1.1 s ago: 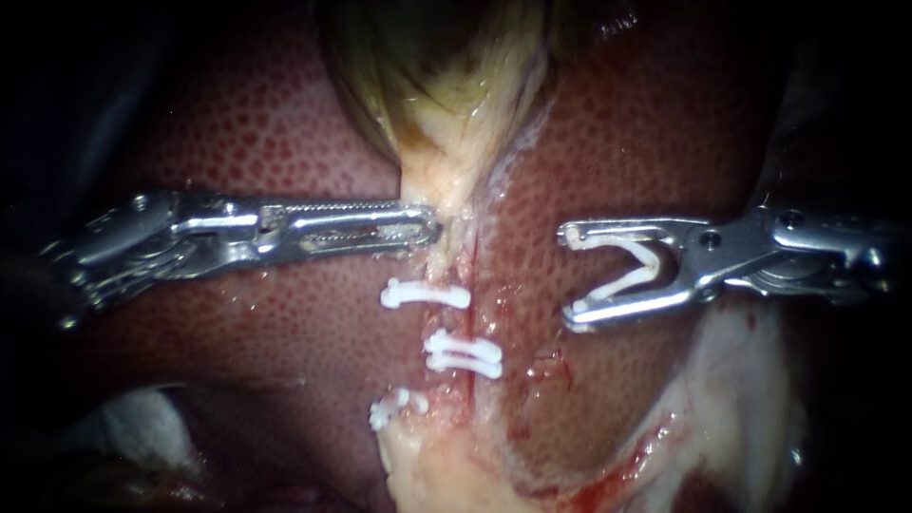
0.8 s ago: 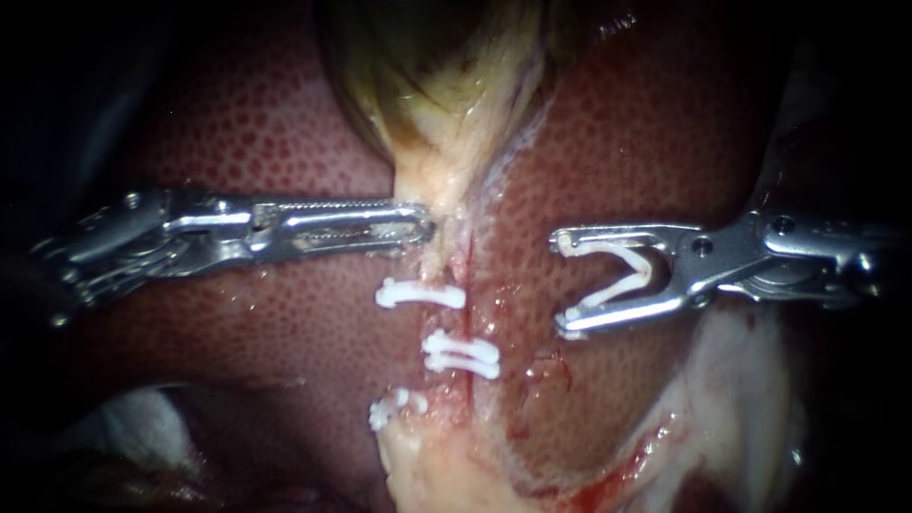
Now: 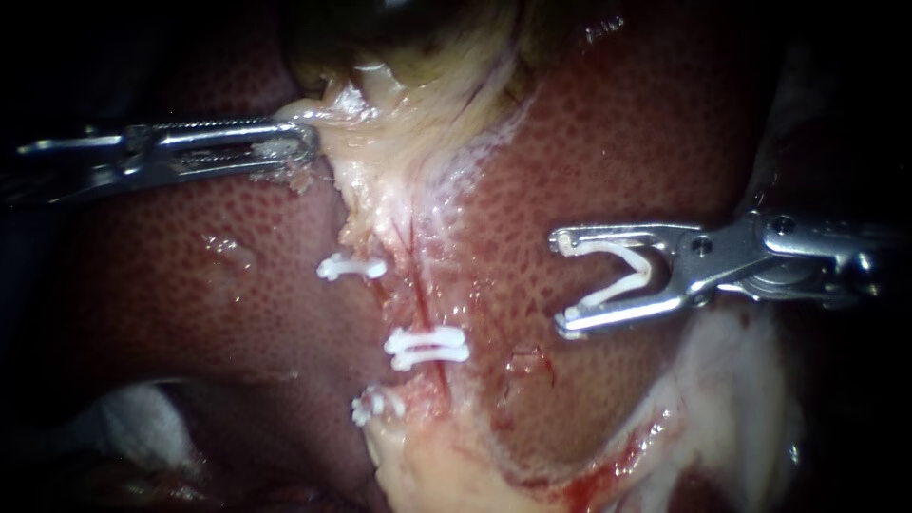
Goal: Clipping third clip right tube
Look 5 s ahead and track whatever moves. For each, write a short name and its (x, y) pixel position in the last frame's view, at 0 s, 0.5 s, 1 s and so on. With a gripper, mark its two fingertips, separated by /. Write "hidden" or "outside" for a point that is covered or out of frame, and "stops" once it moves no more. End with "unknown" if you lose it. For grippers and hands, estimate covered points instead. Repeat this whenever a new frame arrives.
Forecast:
white surgical clip: (610, 274) (530, 261) (442, 301) (443, 308) (463, 289) (433, 303) (432, 322) (433, 303) (433, 300) (432, 295) (433, 287)
right gripper: (551, 239)/(559, 328) (477, 228)/(477, 306) (399, 272)/(395, 342) (400, 280)/(396, 348) (420, 262)/(422, 328) (389, 277)/(389, 342) (382, 304)/(390, 363) (385, 281)/(390, 338) (386, 280)/(390, 337) (384, 288)/(386, 318) (388, 289)/(388, 302)

